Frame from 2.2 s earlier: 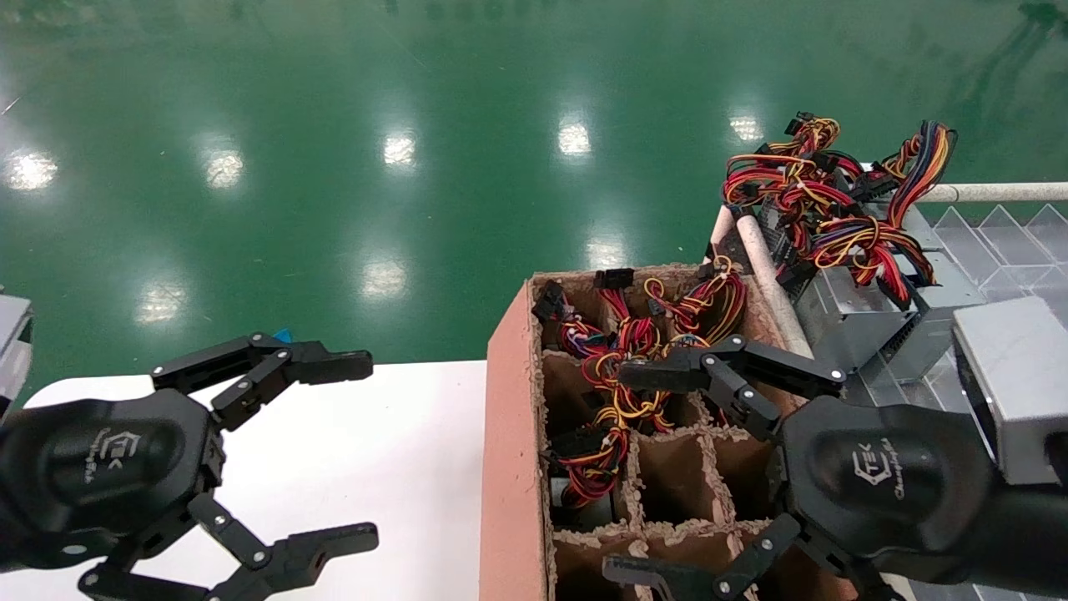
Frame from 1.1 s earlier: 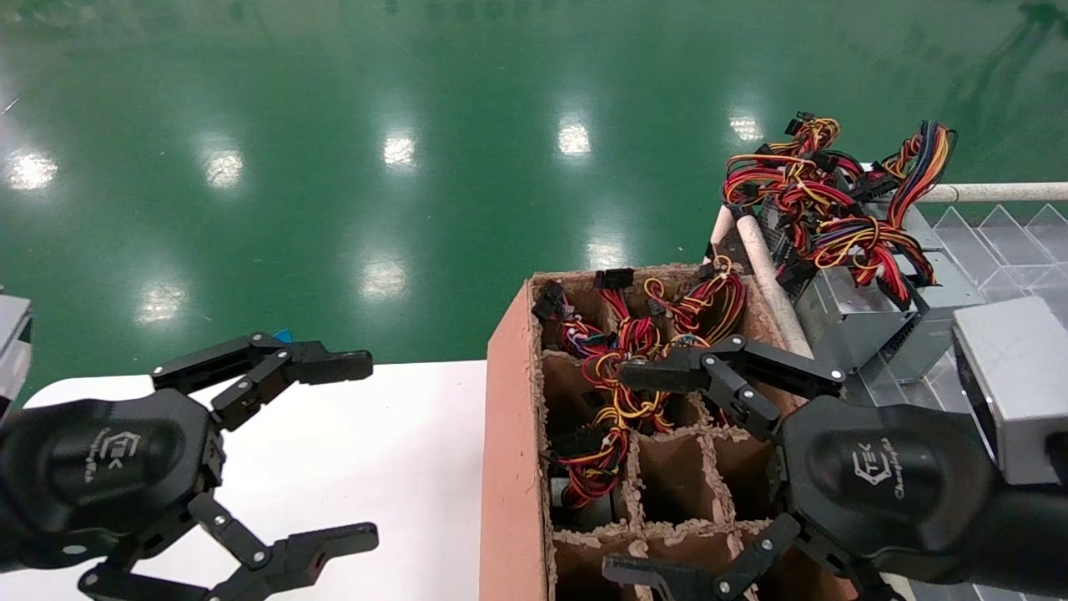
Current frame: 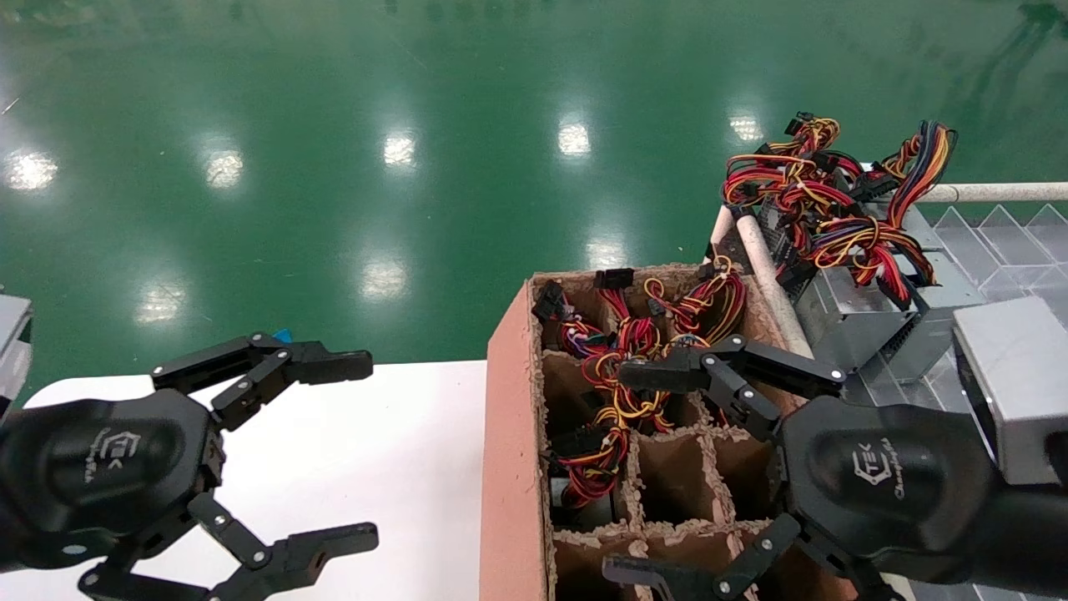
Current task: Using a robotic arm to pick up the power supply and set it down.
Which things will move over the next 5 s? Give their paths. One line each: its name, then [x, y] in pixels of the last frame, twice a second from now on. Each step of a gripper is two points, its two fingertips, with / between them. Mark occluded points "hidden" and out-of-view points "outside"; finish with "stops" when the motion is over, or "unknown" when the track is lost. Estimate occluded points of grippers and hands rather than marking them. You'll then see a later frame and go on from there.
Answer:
grey power supply with coloured cables: [643, 394] [643, 394] [643, 394] [643, 394] [643, 394] [642, 395] [639, 396] [652, 356] [715, 274] [863, 250] [974, 301]
robot's left gripper: [372, 534]/[369, 364] [373, 533]/[370, 365] [384, 515]/[380, 375] [400, 475]/[396, 400] [404, 445]/[403, 426] stops
robot's right gripper: [639, 565]/[643, 409] [640, 556]/[646, 407] [660, 503]/[664, 400] [674, 466]/[670, 379] [683, 439]/[677, 364] [674, 416]/[670, 373] [663, 388]/[662, 374] [688, 301]/[688, 295] [837, 111]/[840, 102] outside outside

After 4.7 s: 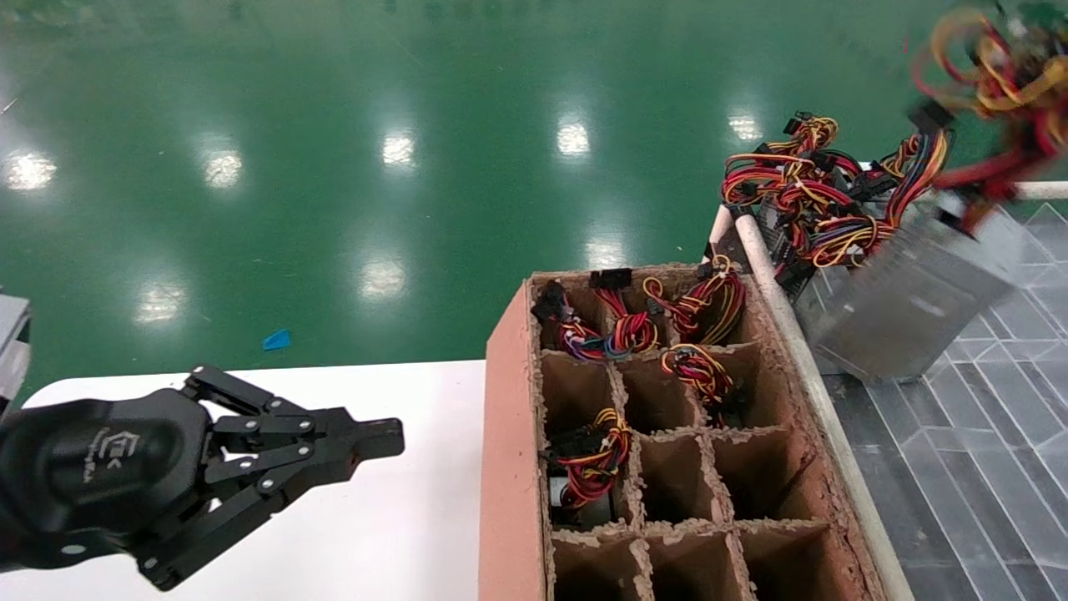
grey power supply with coloured cables: [938, 259] [998, 329] [986, 383] [956, 391] [918, 357] [891, 324] [873, 331] [871, 341] [870, 353] [869, 362] [869, 369]
robot's right gripper: outside outside outside outside [1018, 245]/[1021, 239] [992, 209]/[996, 204] [943, 236]/[946, 232] [937, 251]/[940, 246] [936, 276]/[948, 256] [954, 320]/[982, 265] [1016, 346]/[1062, 256]

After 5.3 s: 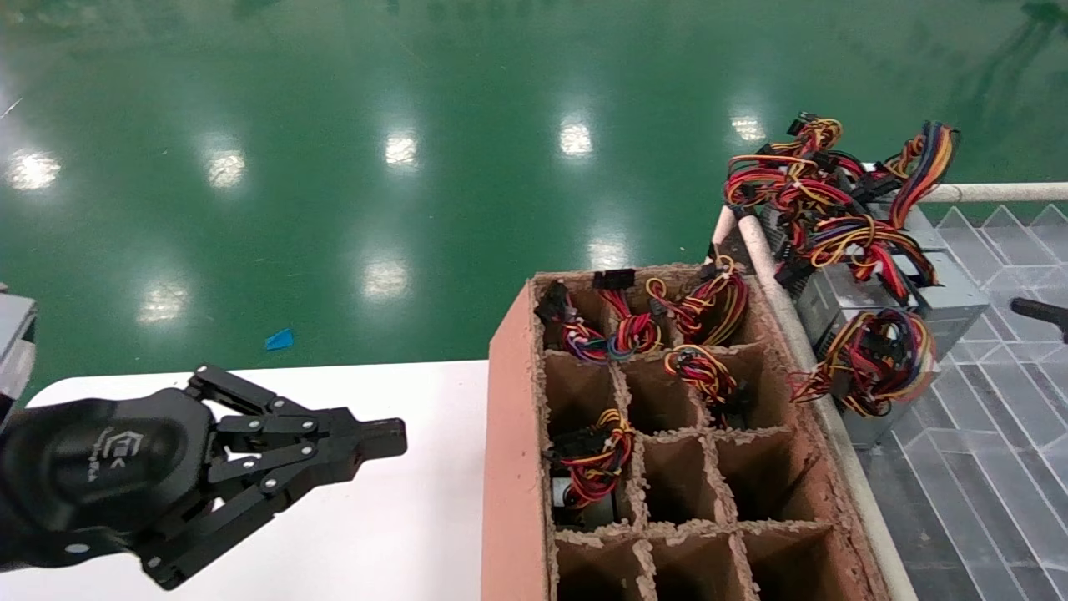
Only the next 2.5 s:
robot's left gripper: [405, 439]/[404, 431] [405, 439]/[404, 431] [405, 440]/[404, 431] [403, 457]/[401, 415] [393, 496]/[388, 386] [377, 526]/[373, 368]
robot's right gripper: [1014, 316]/outside [906, 349]/[947, 243] [804, 401]/[830, 290] [715, 472]/[728, 346] [641, 563]/[645, 408] [634, 575]/[636, 416]

